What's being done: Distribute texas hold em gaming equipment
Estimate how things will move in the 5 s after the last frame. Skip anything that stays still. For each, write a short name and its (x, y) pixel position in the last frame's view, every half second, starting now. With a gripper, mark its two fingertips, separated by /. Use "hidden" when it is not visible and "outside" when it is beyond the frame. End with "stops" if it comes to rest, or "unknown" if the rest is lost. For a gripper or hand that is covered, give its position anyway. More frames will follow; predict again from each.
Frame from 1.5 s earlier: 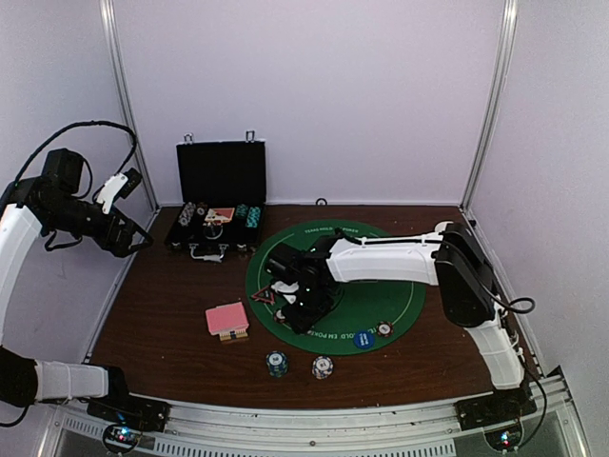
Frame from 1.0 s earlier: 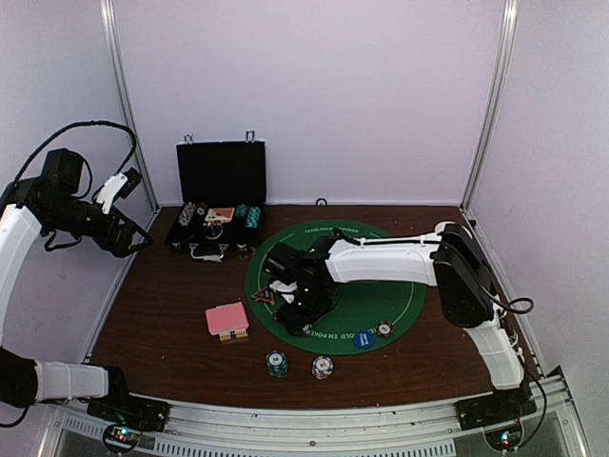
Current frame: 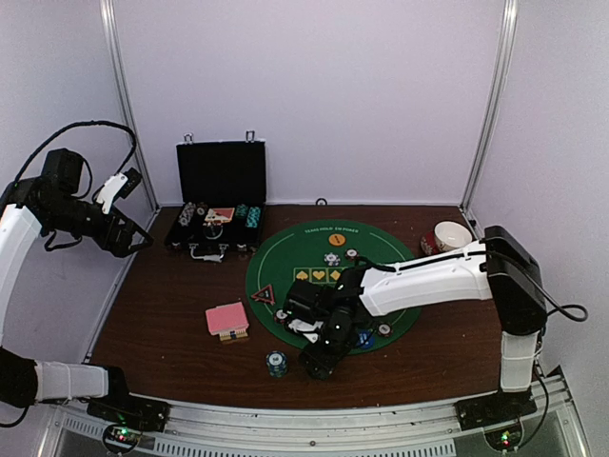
blue and white poker chips: (323, 366) (323, 364) (323, 363) (338, 346) (381, 314) (400, 319) stops
robot's right gripper: (312, 377)/(332, 355) (312, 372)/(325, 358) (314, 371)/(325, 359) (318, 349)/(329, 338) (381, 312)/(394, 306) (391, 318)/(405, 313) (385, 308)/(407, 300) (285, 329)/(311, 307) (265, 358)/(286, 333) (265, 366)/(282, 344) (270, 368)/(285, 348)

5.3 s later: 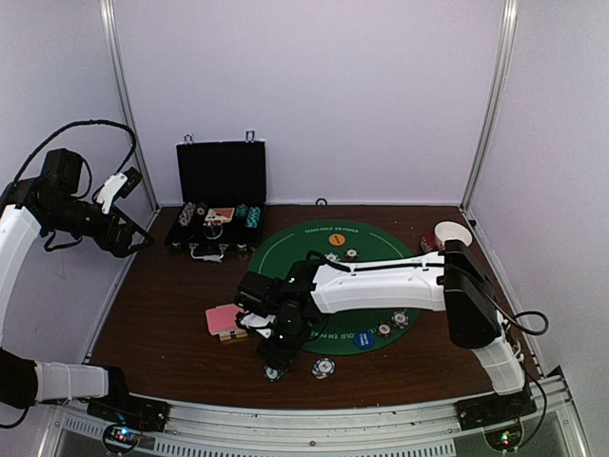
green poker chip: (272, 373) (268, 381) (264, 389) stops
robot's right gripper: (272, 368)/(284, 352) (273, 366)/(283, 353) (264, 346)/(275, 333) (319, 270)/(332, 263) (360, 251)/(372, 247) (366, 255)/(380, 251) (361, 248)/(384, 242) (276, 342)/(301, 314) (268, 370)/(289, 344) (270, 371)/(287, 349) (273, 369)/(285, 353)

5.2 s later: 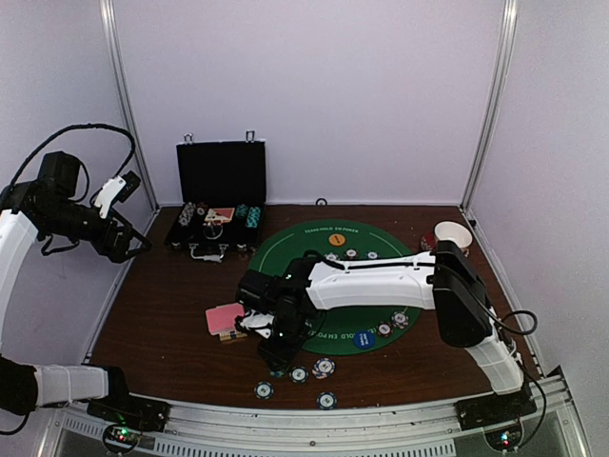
robot's right gripper: (274, 368)/(283, 356) (270, 365)/(279, 353) (276, 320)/(286, 309) (294, 287)/(306, 280) (288, 296)/(304, 287) (290, 297)/(310, 283) (267, 363)/(287, 338) (272, 374)/(290, 351) (274, 371)/(283, 358) (277, 367)/(286, 354) (325, 311)/(337, 302)

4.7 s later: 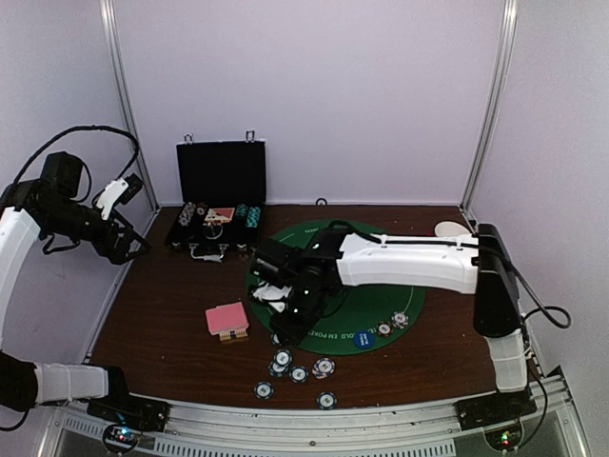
robot's left gripper: (131, 229)/(150, 249) (139, 236)/(156, 257) (164, 270)/(176, 295) (192, 289)/(199, 316) (210, 298)/(212, 327) (215, 306)/(215, 335) stops
robot's right gripper: (285, 342)/(295, 330) (345, 311)/(357, 303) (358, 316)/(372, 308) (345, 303)/(377, 290) (327, 286)/(363, 277) (330, 282)/(366, 275) stops

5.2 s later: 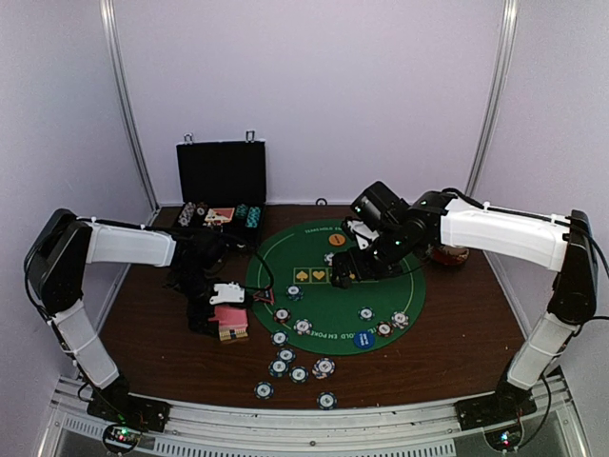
red-backed card deck: (227, 316) (228, 314) (228, 311) (229, 310) (230, 308) (232, 293) (234, 281) (236, 275) stops
red-backed playing card: (227, 314) (228, 312) (228, 309) (229, 308) (230, 306) (232, 291) (234, 279) (236, 273) stops
robot's left gripper: (218, 306)/(216, 335) (218, 307)/(217, 330) (218, 306)/(217, 328) (218, 304)/(218, 326) (219, 302)/(219, 324) (222, 287)/(222, 310) (224, 278)/(224, 301) (227, 272)/(226, 295) (229, 273)/(229, 296) (235, 263)/(234, 298) (236, 271)/(235, 295)
robot's right gripper: (332, 284)/(368, 277) (332, 288)/(368, 280) (324, 287)/(359, 283) (313, 291)/(346, 290) (309, 291)/(341, 291) (292, 287)/(321, 294) (262, 272)/(282, 289) (241, 263)/(255, 283) (237, 271)/(239, 276) stops

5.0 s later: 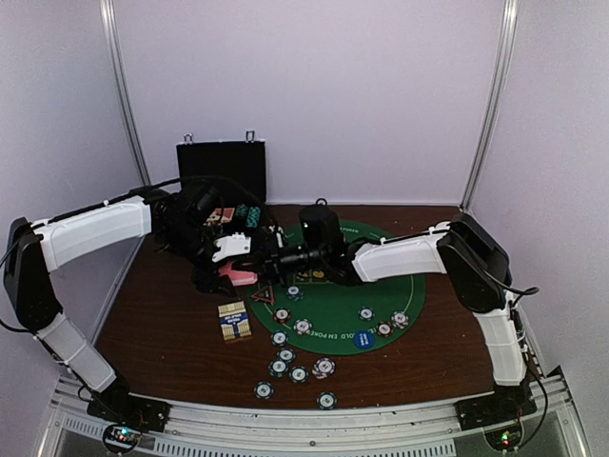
red-backed card deck: (236, 273) (236, 274) (236, 276) (237, 279) (237, 279) (235, 279) (234, 278) (230, 276) (224, 278) stops
red-backed playing card: (236, 271) (237, 273) (237, 274) (239, 277) (238, 277) (241, 275) (250, 272) (272, 259) (265, 253) (266, 271) (267, 275)
robot's left gripper: (236, 271)/(235, 295) (236, 270)/(235, 293) (236, 274)/(234, 297) (235, 275)/(234, 298) (233, 275)/(232, 299) (233, 275)/(232, 299) (232, 276)/(231, 299) (225, 273)/(225, 295) (218, 274)/(219, 297) stops
robot's right gripper: (233, 270)/(235, 274) (232, 268)/(239, 280) (239, 273)/(245, 282) (250, 277)/(258, 287) (255, 276)/(260, 283) (250, 275)/(253, 280) (248, 278)/(248, 278) (283, 263)/(283, 263) (276, 254)/(276, 254) (270, 265)/(280, 273) (276, 252)/(298, 266)

